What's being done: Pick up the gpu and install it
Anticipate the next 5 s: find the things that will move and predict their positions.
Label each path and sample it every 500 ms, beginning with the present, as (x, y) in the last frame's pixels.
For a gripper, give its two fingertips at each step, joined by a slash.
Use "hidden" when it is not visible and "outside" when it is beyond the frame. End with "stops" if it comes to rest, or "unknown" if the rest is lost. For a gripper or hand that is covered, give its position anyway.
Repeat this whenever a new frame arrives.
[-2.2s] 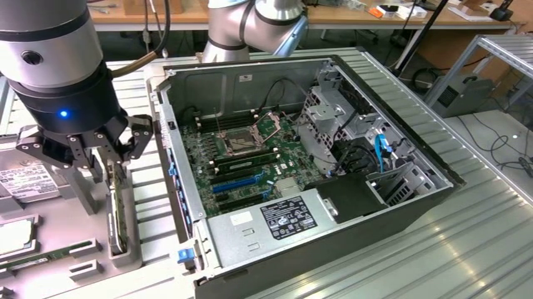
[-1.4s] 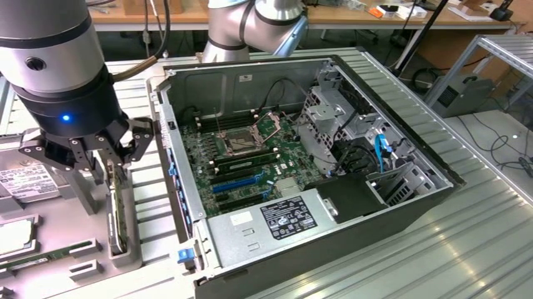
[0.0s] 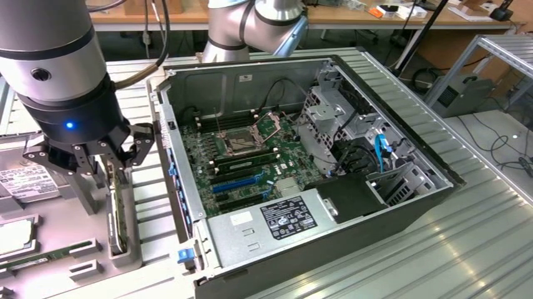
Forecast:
gripper: (124, 179)/(104, 182) (125, 180)/(104, 184) (125, 182)/(105, 185) (126, 183)/(106, 187) (126, 185)/(106, 188) (127, 186)/(107, 190) (127, 188)/(108, 191) (128, 189)/(108, 193) (128, 190)/(109, 194) (129, 192)/(109, 195) (124, 195)/(104, 198)

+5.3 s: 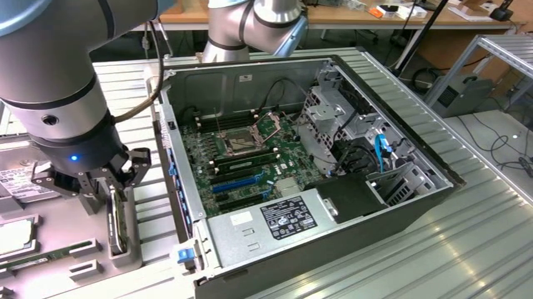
gripper: (123, 197)/(104, 201) (123, 200)/(104, 204) (124, 203)/(105, 207) stops

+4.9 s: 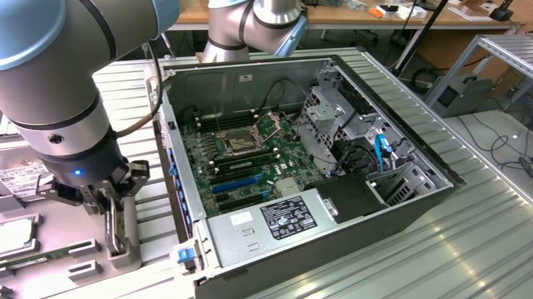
graphics card: (114, 209) (114, 209) (112, 207) (111, 204) (109, 201) (107, 199) (106, 196) (105, 194) (103, 192) (102, 189) (100, 186)
gripper: (121, 206)/(109, 208) (121, 205)/(109, 207) (120, 202)/(107, 204) (118, 199)/(106, 201) (117, 196)/(104, 199) (116, 193)/(103, 195) (115, 190)/(101, 193) (113, 188)/(100, 190) (112, 185)/(98, 187) (111, 182)/(97, 184) (109, 177)/(95, 179)

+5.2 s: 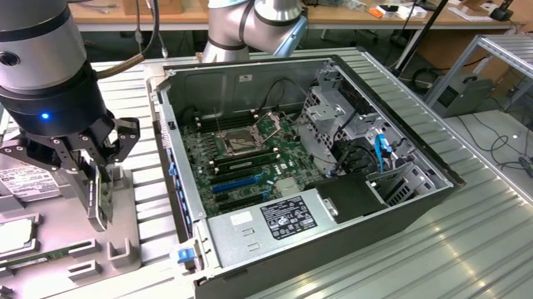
graphics card: (99, 184) (97, 181) (96, 178) (94, 174) (92, 171) (90, 168) (88, 165) (85, 162) (84, 159) (82, 156) (80, 152)
gripper: (108, 176)/(94, 178) (107, 172)/(92, 174) (105, 168)/(90, 170) (104, 165)/(88, 167) (101, 160)/(86, 162) (99, 155)/(83, 157) (97, 150)/(81, 152) (96, 146)/(79, 148) (94, 142)/(77, 144) (92, 139)/(75, 141) (91, 135)/(73, 137)

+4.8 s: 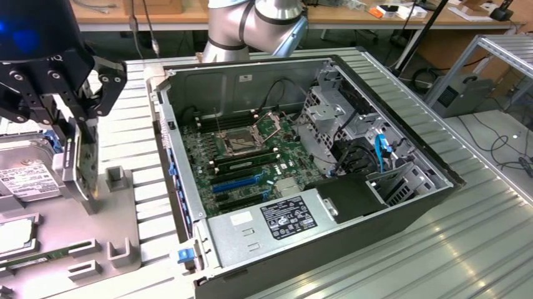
graphics card: (81, 154) (79, 149) (77, 145) (75, 140) (73, 134) (71, 128) (90, 124) (111, 121) (125, 118) (137, 116) (144, 115)
gripper: (92, 137)/(74, 139) (90, 132)/(72, 134) (88, 127)/(70, 129) (86, 122)/(68, 124) (84, 118)/(66, 120) (81, 111)/(62, 112) (99, 107)/(80, 109) (118, 104)/(100, 106) (130, 103)/(113, 104) (143, 101)/(127, 102) (154, 100)/(138, 101)

